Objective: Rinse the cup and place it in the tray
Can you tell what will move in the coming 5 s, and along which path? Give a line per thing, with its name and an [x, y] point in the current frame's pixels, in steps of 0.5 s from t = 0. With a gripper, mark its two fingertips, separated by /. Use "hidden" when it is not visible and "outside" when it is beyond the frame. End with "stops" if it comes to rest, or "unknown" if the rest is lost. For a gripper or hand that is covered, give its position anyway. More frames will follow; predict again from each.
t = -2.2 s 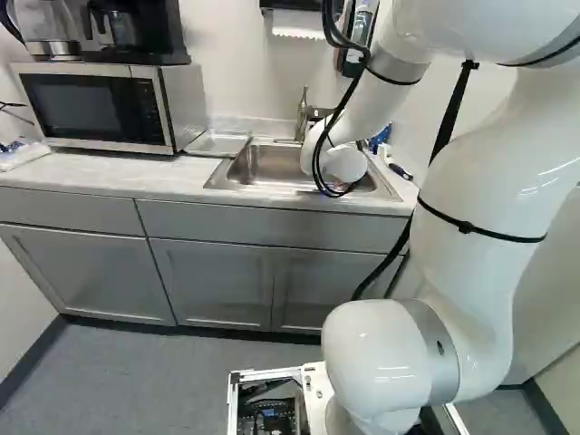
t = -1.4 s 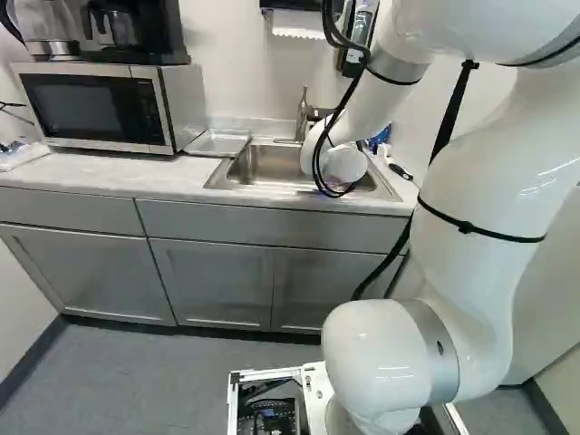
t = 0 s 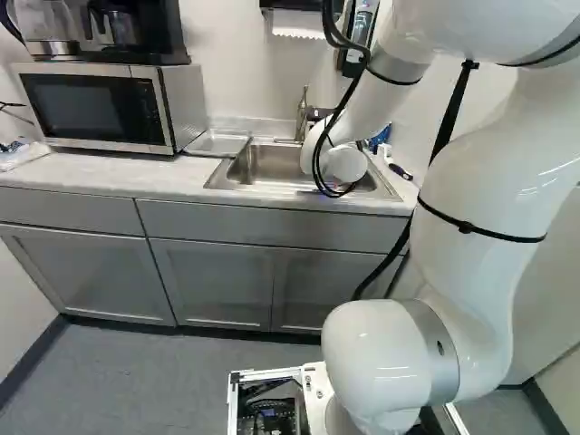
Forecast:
robot gripper: [305, 143]/[329, 144] [305, 143]/[329, 144] [305, 143]/[329, 144] [305, 143]/[329, 144] [305, 143]/[329, 144] [305, 143]/[329, 144] [305, 143]/[329, 144] [304, 143]/[327, 144] [293, 142]/[316, 143] [282, 142]/[306, 142] [271, 139]/[294, 139]

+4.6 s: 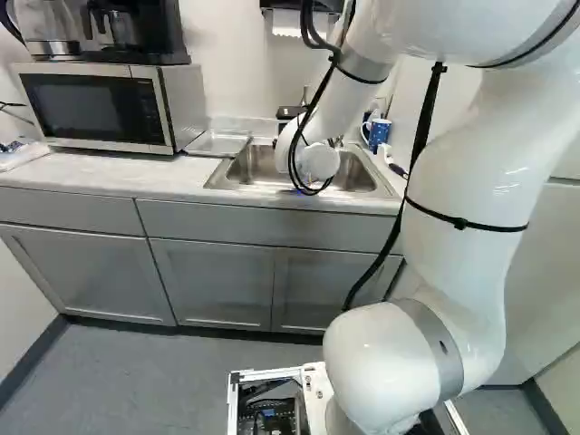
robot gripper: [280, 141]/[304, 141] [268, 138]/[292, 138] [257, 131]/[281, 131] [258, 127]/[279, 133] [258, 123]/[278, 135] [260, 121]/[275, 137] [262, 119]/[273, 139] [265, 118]/[271, 140] [267, 117]/[269, 140] stops

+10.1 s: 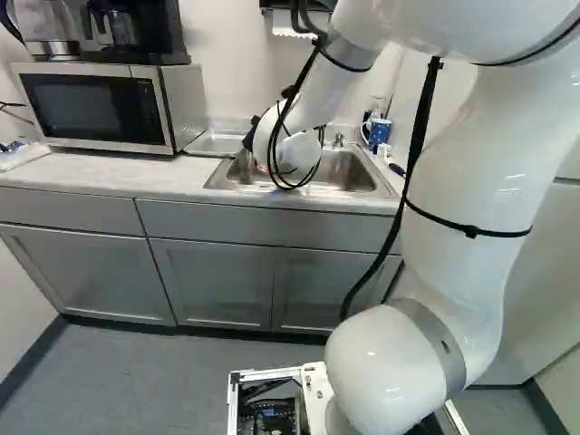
robot gripper: [260, 121]/[275, 137] [258, 122]/[277, 135] [257, 125]/[279, 131] [256, 127]/[280, 128] [252, 126]/[275, 126] [245, 124]/[267, 124] [233, 120]/[255, 120] [224, 119]/[245, 119] [219, 121]/[240, 121] stops

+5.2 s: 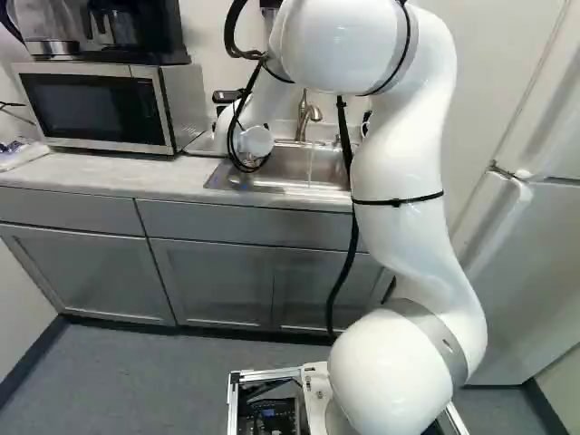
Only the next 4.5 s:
robot gripper: [217, 126]/[239, 126] [212, 126]/[246, 126] [211, 126]/[248, 126] [211, 126]/[248, 126] [211, 125]/[248, 125] [210, 119]/[248, 119] [209, 109]/[248, 109] [208, 101]/[248, 101] [207, 94]/[248, 94] [207, 89]/[247, 89]

